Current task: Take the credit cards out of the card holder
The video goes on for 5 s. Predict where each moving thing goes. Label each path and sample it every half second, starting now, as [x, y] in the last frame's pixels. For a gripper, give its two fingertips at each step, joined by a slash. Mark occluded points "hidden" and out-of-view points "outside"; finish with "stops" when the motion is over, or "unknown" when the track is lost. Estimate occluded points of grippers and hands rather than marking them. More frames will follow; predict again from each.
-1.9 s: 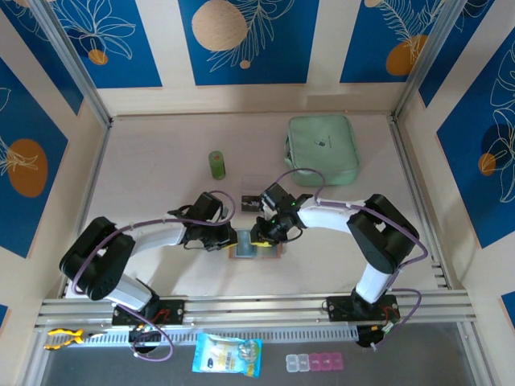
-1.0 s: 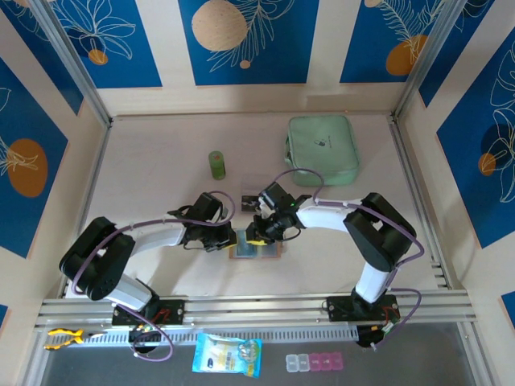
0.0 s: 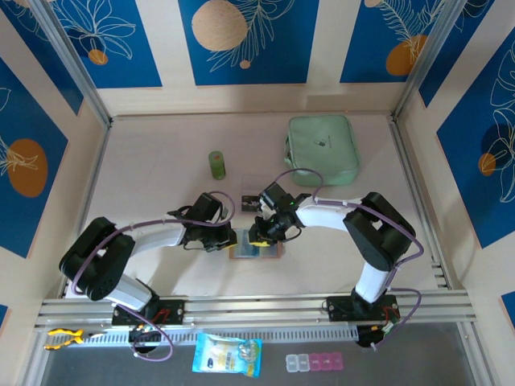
blue credit card: [249, 243] [250, 243] [250, 243] [250, 243] [250, 243] [253, 240] [264, 230] [270, 213] [267, 190] [264, 187] [262, 185]
robot's left gripper: [234, 243]/[235, 243] [233, 241]/[234, 241] [242, 243]/[242, 243] [241, 245]/[241, 245] [241, 245]/[241, 245] [241, 245]/[241, 245] [241, 243]/[242, 243] [237, 242]/[240, 242] [230, 241]/[235, 240] [219, 240]/[225, 237] [216, 241]/[222, 238]
robot's right gripper: [252, 242]/[257, 243] [252, 237]/[257, 238] [258, 238]/[263, 240] [257, 242]/[263, 244] [256, 241]/[258, 242] [260, 237]/[261, 237] [271, 232]/[271, 232] [275, 213]/[276, 213] [274, 187]/[274, 187] [270, 186]/[270, 185] [267, 183]/[267, 182]

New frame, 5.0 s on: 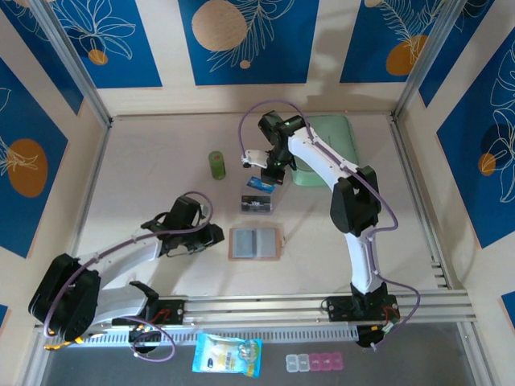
robot's left gripper: [216, 241]/[222, 238] [212, 244]/[219, 240] [211, 244]/[217, 241] [211, 245]/[217, 241] [211, 245]/[217, 241] [212, 244]/[218, 241] [212, 244]/[218, 241] [218, 243]/[223, 240] [224, 244]/[228, 242] [227, 244]/[229, 243] [230, 245]/[231, 245]
robot's right gripper: [267, 183]/[267, 182] [266, 190]/[266, 189] [264, 190]/[264, 190] [266, 188]/[266, 187] [266, 186]/[267, 182] [264, 187]/[265, 186] [262, 183]/[263, 180] [261, 197]/[263, 195] [258, 225]/[264, 225] [255, 213]/[261, 213] [252, 212]/[257, 212]

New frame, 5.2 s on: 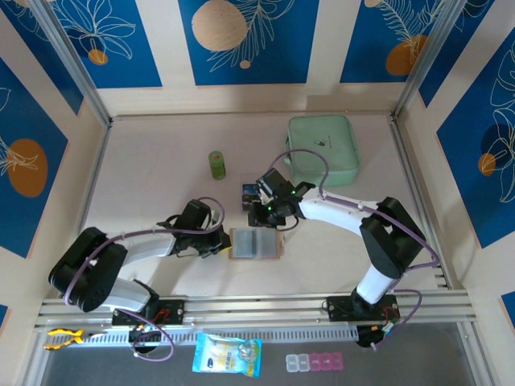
robot's left gripper: [231, 246]/[231, 246] [230, 248]/[230, 248] [230, 248]/[230, 248] [232, 247]/[232, 247] [231, 242]/[234, 241] [239, 244]/[245, 241] [244, 243]/[249, 241] [253, 237]/[258, 235] [266, 241]/[272, 239] [266, 237]/[274, 234] [240, 237]/[246, 235]
robot's right gripper: [252, 223]/[257, 223] [245, 239]/[252, 241] [244, 243]/[251, 244] [251, 244]/[258, 245] [255, 243]/[260, 244] [257, 244]/[261, 245] [257, 245]/[260, 246] [263, 234]/[267, 236] [282, 228]/[287, 230] [283, 232]/[289, 234] [267, 235]/[273, 237]

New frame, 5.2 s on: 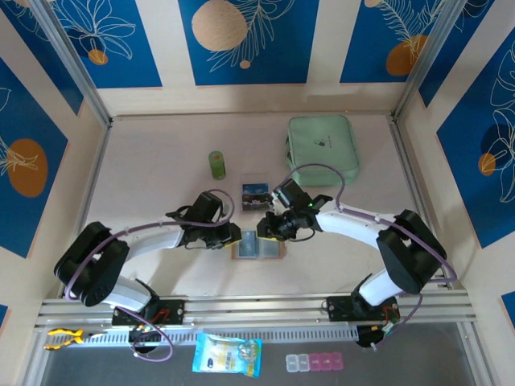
robot's right gripper: [259, 235]/[265, 236] [254, 238]/[259, 239] [252, 242]/[258, 243] [249, 241]/[255, 242] [256, 242]/[262, 243] [258, 239]/[264, 240] [258, 240]/[264, 241] [255, 242]/[261, 243] [253, 241]/[259, 242] [258, 241]/[264, 242] [259, 243]/[265, 244]

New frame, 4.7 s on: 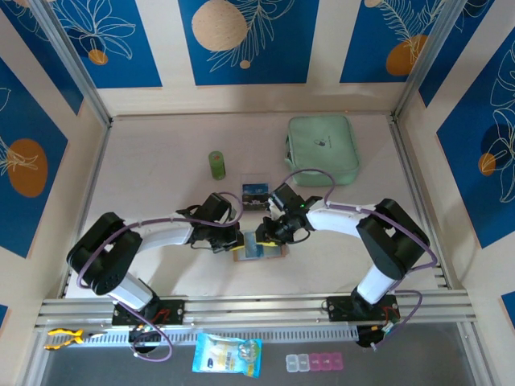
blue credit card: [254, 244] [254, 244] [254, 244] [258, 240] [263, 227] [262, 206] [261, 193] [259, 191] stops
robot's left gripper: [243, 246]/[243, 246] [243, 246]/[243, 246] [243, 245]/[243, 245] [243, 245]/[243, 245] [242, 245]/[242, 245] [239, 241]/[239, 241] [227, 242]/[228, 242] [223, 242]/[224, 242] [221, 241]/[222, 241] [226, 243]/[226, 242] [235, 248]/[235, 248]
robot's right gripper: [258, 241]/[264, 243] [258, 243]/[264, 244] [259, 242]/[260, 243] [265, 239]/[266, 239] [272, 226]/[272, 226] [269, 204]/[269, 203] [264, 188]/[264, 187] [263, 180]/[263, 179] [263, 183]/[263, 180] [262, 186]/[263, 183] [261, 199]/[263, 198]

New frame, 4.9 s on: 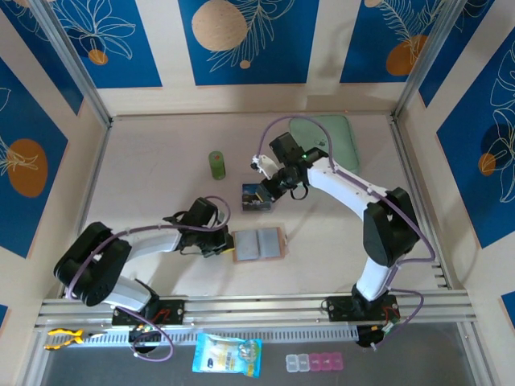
robot's left gripper: [233, 248]/[234, 248] [234, 247]/[234, 247] [232, 246]/[232, 246] [232, 247]/[232, 247] [232, 247]/[232, 247] [232, 247]/[232, 247] [231, 245]/[231, 245] [240, 242]/[245, 239] stops
robot's right gripper: [261, 196]/[263, 195] [262, 211]/[263, 211] [249, 236]/[255, 237] [246, 244]/[252, 246] [249, 246]/[254, 247] [253, 245]/[259, 246] [257, 246]/[261, 247] stops

